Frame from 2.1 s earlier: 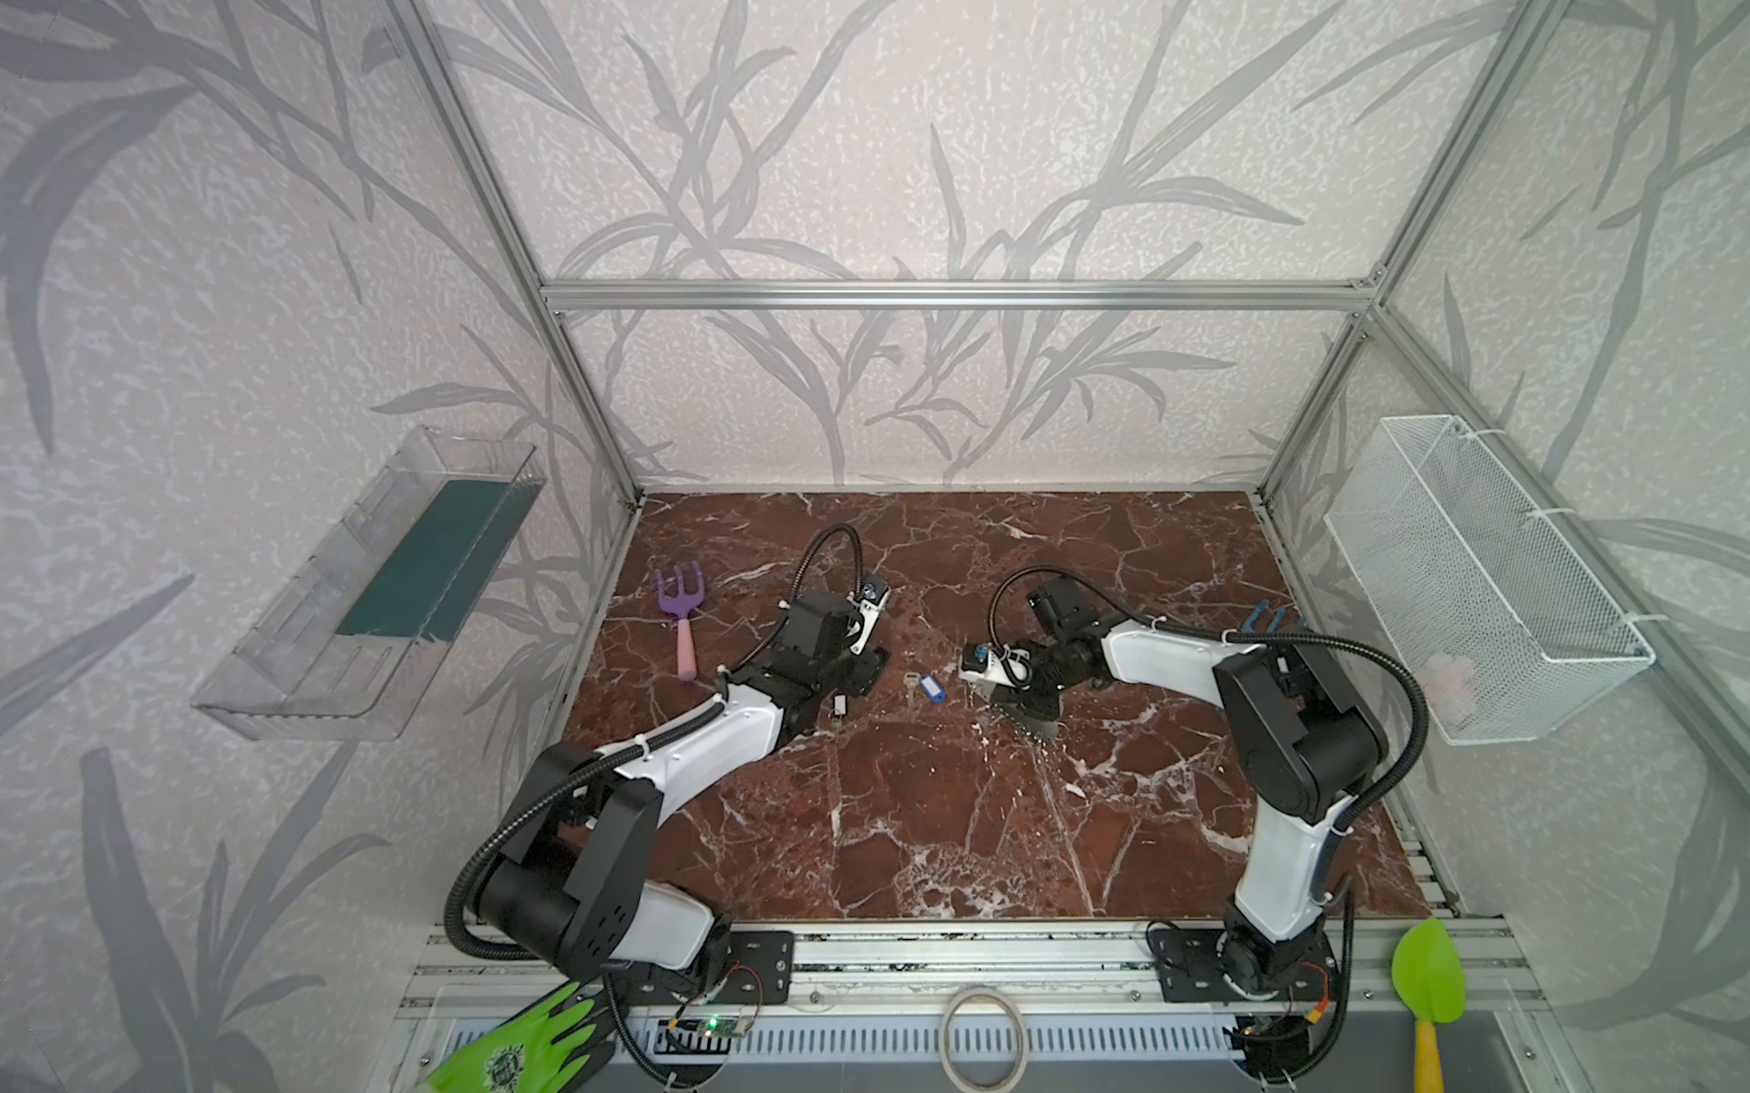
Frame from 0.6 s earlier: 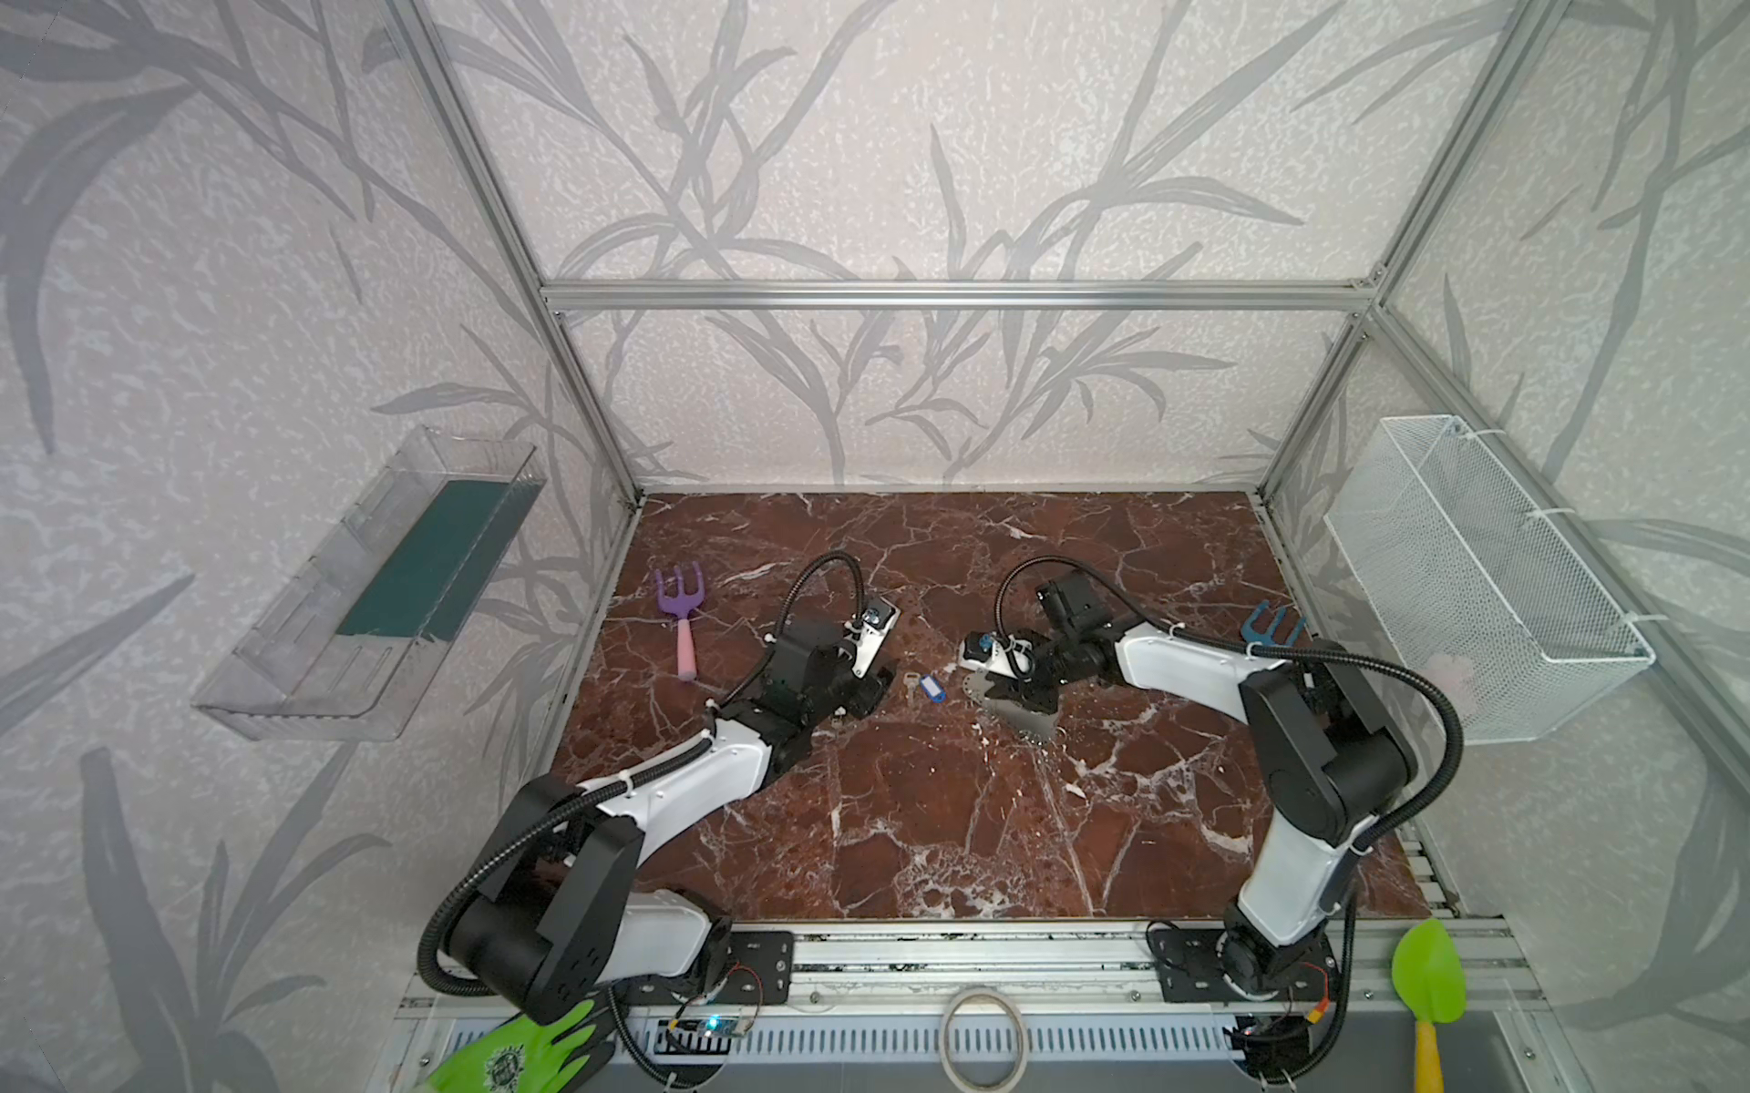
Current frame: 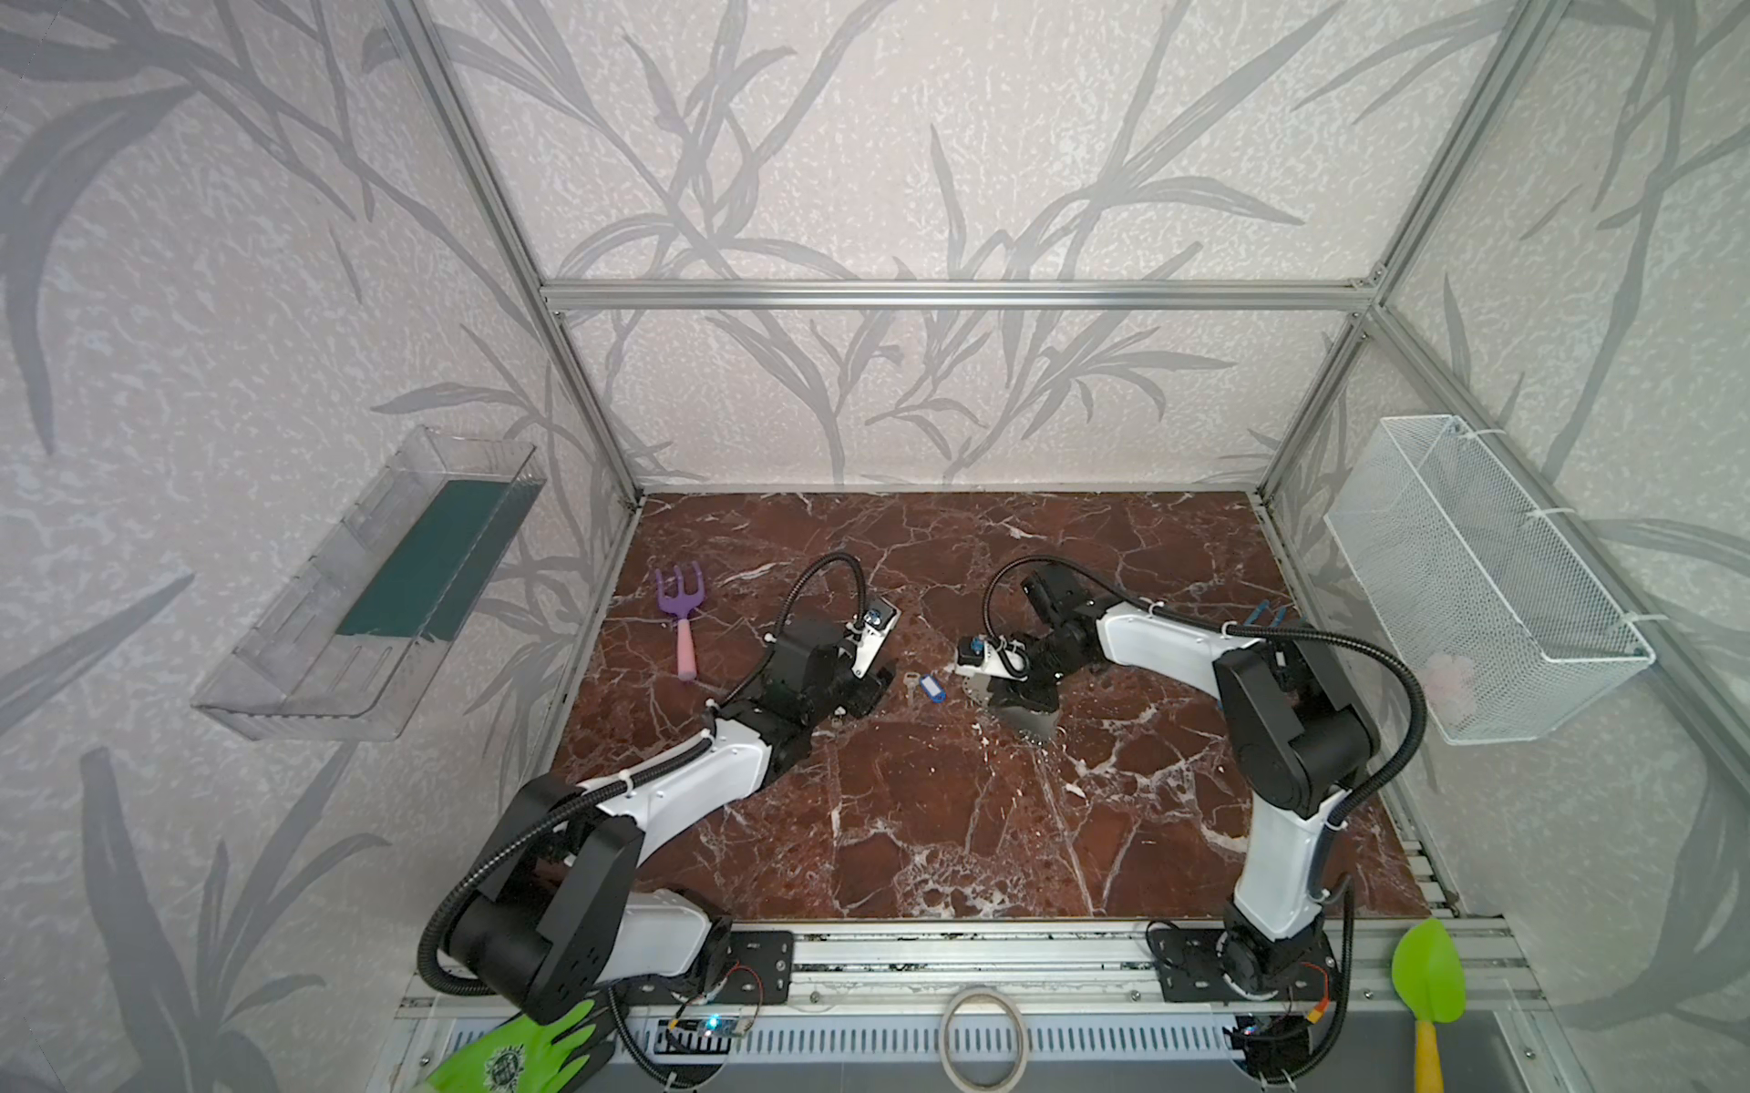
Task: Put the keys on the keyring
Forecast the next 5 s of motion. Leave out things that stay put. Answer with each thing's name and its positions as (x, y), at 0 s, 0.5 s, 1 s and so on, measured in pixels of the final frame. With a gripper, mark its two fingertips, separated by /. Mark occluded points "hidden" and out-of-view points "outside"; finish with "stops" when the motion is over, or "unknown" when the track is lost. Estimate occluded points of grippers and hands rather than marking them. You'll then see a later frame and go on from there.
perforated metal keyring plate: (1017, 702) (1017, 702) (1016, 701) (1008, 694) (1000, 687) (992, 682) (987, 688) (982, 695) stops
left gripper: (867, 642)/(889, 656) (867, 642)/(889, 656) (871, 644)/(892, 658) (893, 654)/(910, 669) (914, 664)/(927, 679) (939, 669)/(949, 685) (955, 668)/(962, 682) (969, 668)/(973, 679) stops
right gripper: (990, 694)/(993, 683) (993, 696)/(993, 689) (992, 692)/(992, 686) (991, 679)/(991, 673) (990, 666)/(990, 661) (991, 654)/(991, 649) (995, 660)/(995, 655) stops

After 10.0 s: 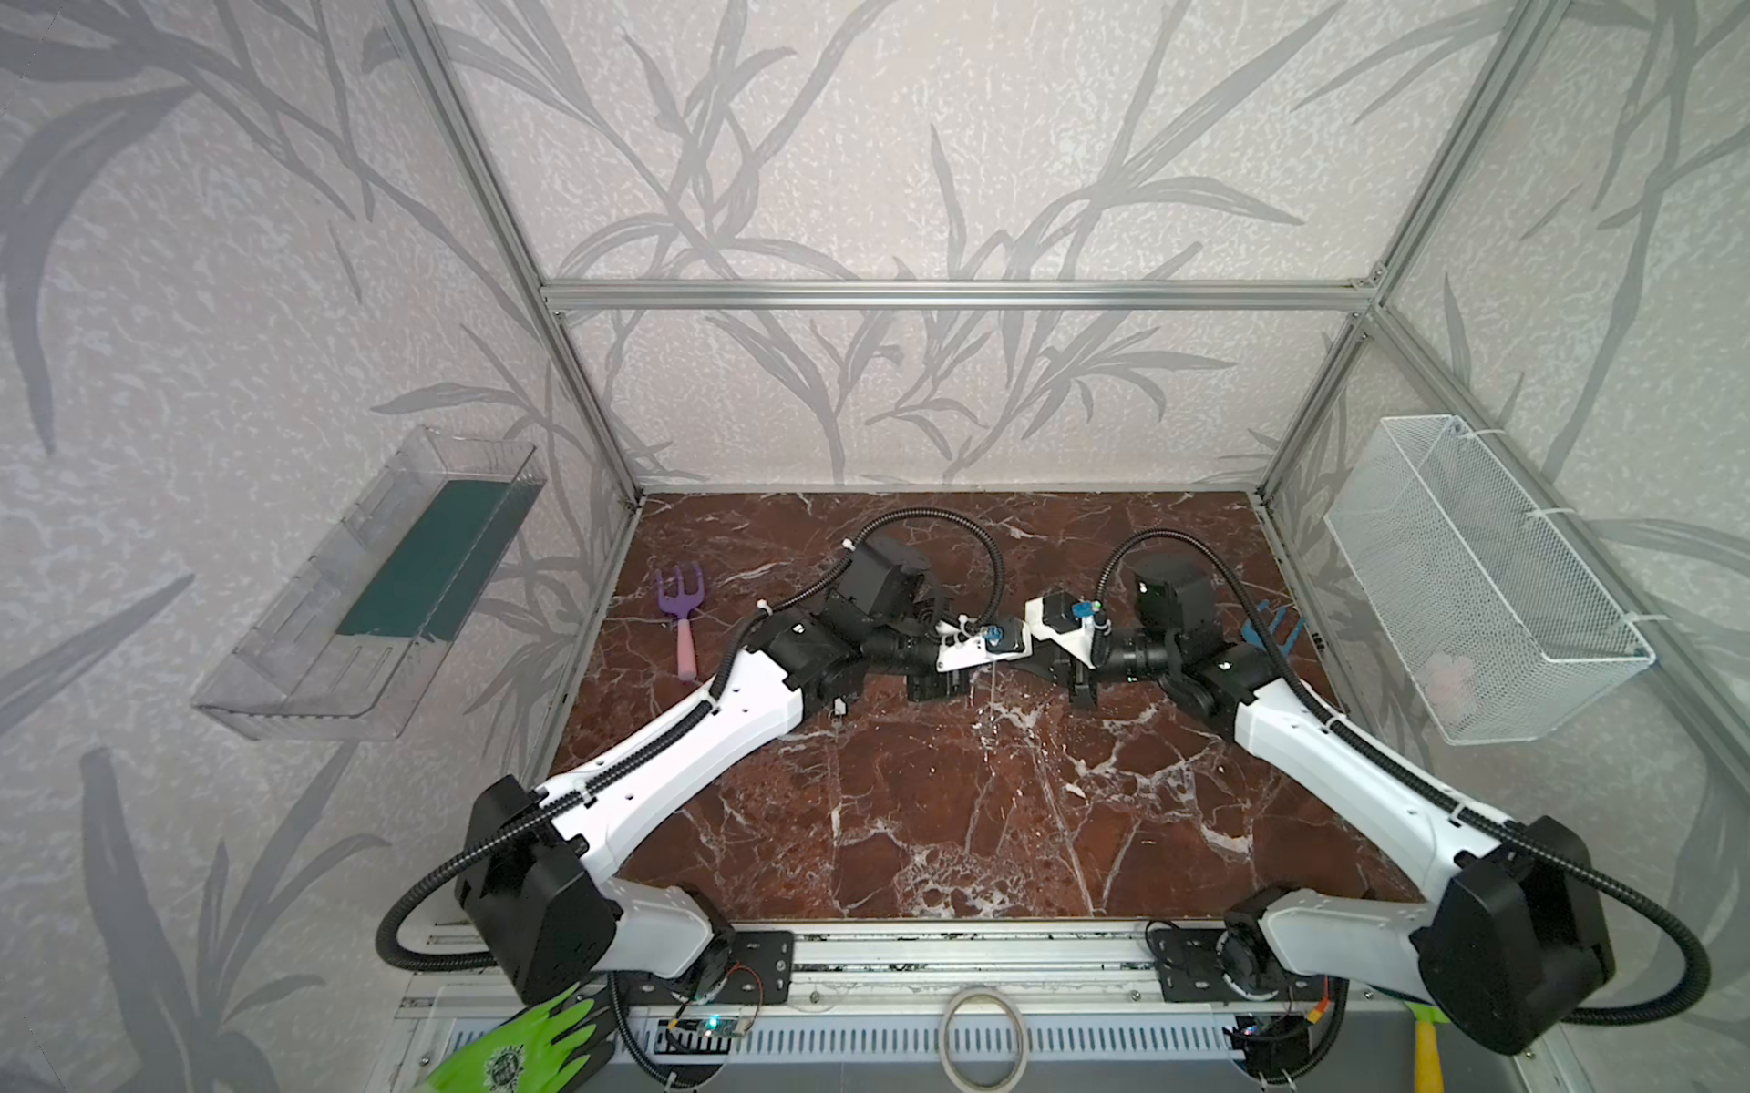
perforated metal keyring plate: (976, 697) (984, 681) (994, 668) (1005, 655) (1009, 652) (1009, 655) (998, 669) (984, 686) (989, 677) (994, 668) (1006, 654)
left gripper: (976, 659)/(976, 664) (988, 641)/(988, 646) (997, 627)/(997, 633) (1004, 616)/(1004, 622) (1005, 615)/(1005, 620) (1004, 619)/(1004, 625) (995, 632)/(995, 638) (984, 648)/(984, 653) (993, 639)/(993, 644) (1002, 630)/(1002, 636) (1014, 614)/(1014, 620)
right gripper: (1017, 667)/(1017, 656) (1023, 659)/(1025, 646) (1022, 647)/(1024, 633) (1017, 632)/(1017, 618) (1014, 627)/(1014, 615) (1014, 628)/(1014, 619) (1016, 641)/(1016, 632) (1017, 656)/(1017, 648) (1023, 656)/(1025, 645) (1030, 656)/(1032, 643) (1033, 641)/(1036, 624)

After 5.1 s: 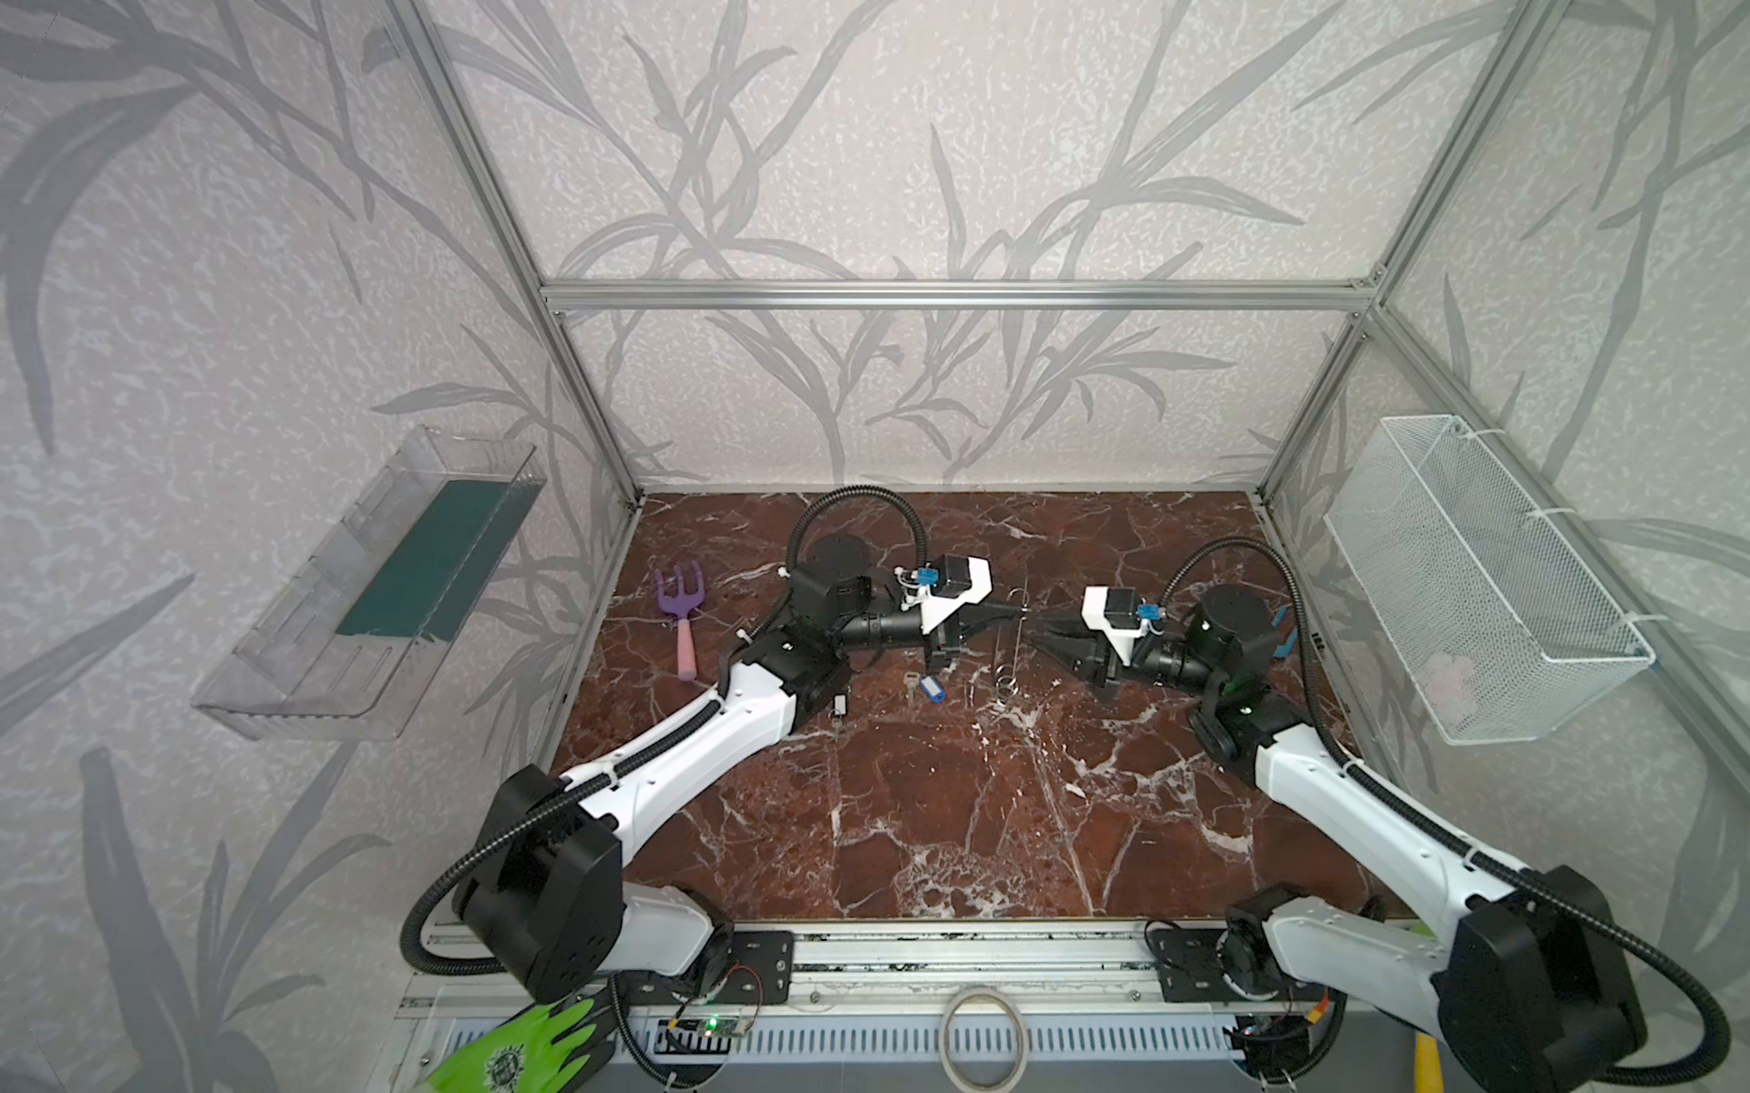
perforated metal keyring plate: (1009, 650) (1014, 648) (1017, 648) (1012, 657) (995, 680) (988, 685) (988, 681) (993, 669) (993, 669) (998, 664) (1008, 654)
left gripper: (1017, 609)/(1017, 615) (1017, 607)/(1017, 612) (1017, 607)/(1017, 612) (1015, 619)/(1015, 624) (996, 642)/(996, 647) (988, 647)/(988, 653) (990, 642)/(990, 648) (1003, 631)/(1003, 637) (1003, 631)/(1003, 637) (1007, 624)/(1007, 630) (1014, 613)/(1014, 618)

